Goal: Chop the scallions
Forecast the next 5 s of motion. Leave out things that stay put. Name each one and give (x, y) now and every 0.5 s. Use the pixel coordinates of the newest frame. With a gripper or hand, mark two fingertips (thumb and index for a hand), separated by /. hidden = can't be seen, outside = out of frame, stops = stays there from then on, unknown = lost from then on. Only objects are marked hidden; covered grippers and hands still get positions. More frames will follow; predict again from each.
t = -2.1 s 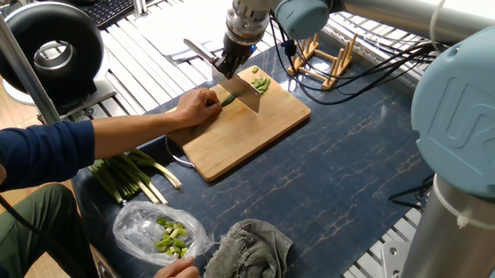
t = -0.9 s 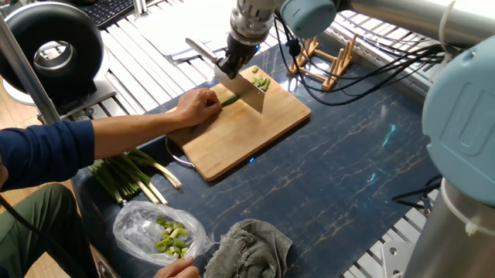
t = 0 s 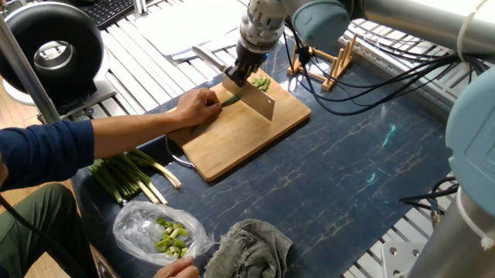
steel cleaver: (242, 90) (242, 91) (241, 90) (240, 90) (237, 82) (234, 71) (235, 70) (238, 73) (241, 78) (242, 81) (243, 84)
green scallion stalk: (226, 103) (226, 103) (226, 103) (226, 103) (226, 102) (229, 101) (235, 99) (234, 99) (231, 101) stops
gripper: (239, 84)/(239, 83) (238, 84)/(239, 84) (237, 82)/(237, 82) (233, 80)/(233, 80) (230, 71)/(231, 71) (231, 63)/(231, 63) (232, 62)/(232, 62) (234, 63)/(234, 63) (237, 70)/(238, 70) (238, 75)/(239, 75) (239, 77)/(240, 77)

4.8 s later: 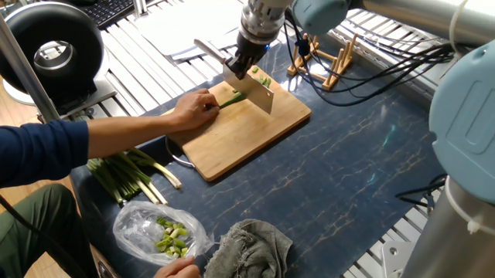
steel cleaver: (243, 83) (244, 85) (241, 85) (238, 81) (234, 80) (229, 76) (227, 75) (226, 73) (225, 72) (226, 69) (229, 58)
gripper: (239, 76)/(239, 76) (240, 78)/(240, 78) (237, 78)/(238, 78) (235, 75)/(235, 75) (227, 71)/(227, 71) (226, 69)/(226, 69) (221, 68)/(221, 67) (223, 64)/(223, 64) (227, 59)/(228, 59) (226, 58)/(226, 57) (227, 50)/(227, 50)

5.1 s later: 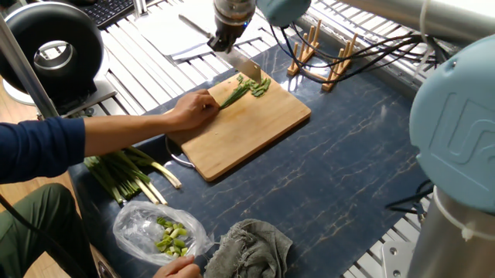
steel cleaver: (230, 56) (229, 66) (228, 77) (231, 79) (236, 78) (240, 78) (240, 82) (240, 86) (243, 87) stops
hand on the right: (194, 257)/(199, 267) (168, 233)/(178, 239) (143, 208)/(157, 211) (164, 225)/(179, 221) (180, 252)/(188, 255) (187, 268)/(190, 276) stops
gripper: (227, 51)/(227, 50) (225, 57)/(225, 57) (224, 68)/(224, 68) (226, 73)/(226, 73) (233, 70)/(234, 69) (237, 71)/(238, 71) (237, 77)/(237, 77) stops

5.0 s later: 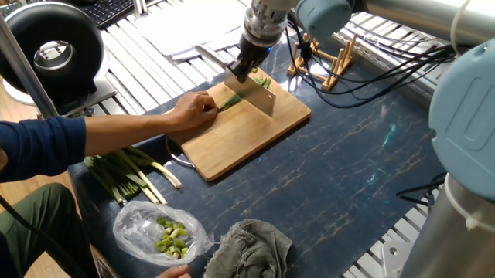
steel cleaver: (244, 87) (238, 83) (233, 81) (234, 81) (236, 83) (236, 83) (235, 82) (234, 81) (237, 82) (240, 83) (237, 79)
gripper: (239, 79)/(240, 79) (231, 75)/(232, 75) (228, 74)/(228, 74) (231, 74)/(231, 74) (234, 76)/(234, 76) (232, 75)/(232, 75) (231, 74)/(231, 74) (233, 75)/(234, 74) (238, 75)/(238, 75) (236, 75)/(237, 75) (233, 71)/(234, 71)

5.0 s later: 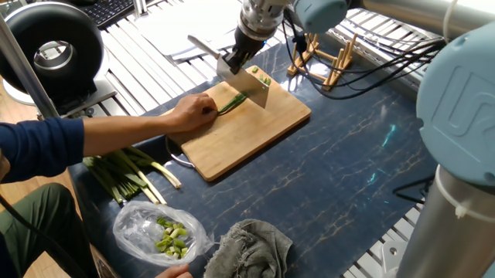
steel cleaver: (237, 79) (233, 76) (232, 77) (232, 78) (236, 81) (239, 84) (242, 85) (245, 88) (249, 91) stops
gripper: (233, 72)/(234, 71) (229, 68)/(230, 68) (229, 70)/(229, 70) (231, 73)/(232, 72) (235, 75)/(235, 75) (239, 78)/(239, 78) (241, 81)/(242, 80) (246, 83)/(246, 83) (250, 84)/(250, 84) (253, 83)/(253, 83) (247, 82)/(247, 82)

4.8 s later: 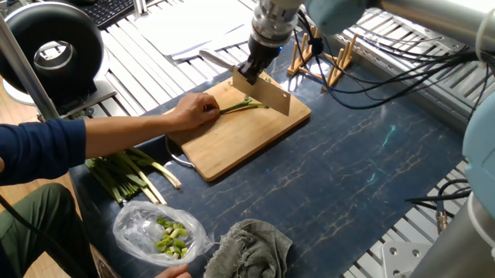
steel cleaver: (254, 89) (246, 89) (239, 90) (235, 91) (236, 91) (237, 91) (238, 92) (241, 91) (241, 87) (233, 84) (228, 86)
gripper: (251, 82)/(252, 82) (242, 83)/(242, 82) (235, 82)/(235, 82) (232, 82)/(232, 82) (234, 83)/(234, 82) (235, 85)/(236, 85) (241, 87)/(241, 86) (241, 84)/(241, 84) (238, 78)/(238, 78) (229, 75)/(230, 75) (223, 78)/(224, 78)

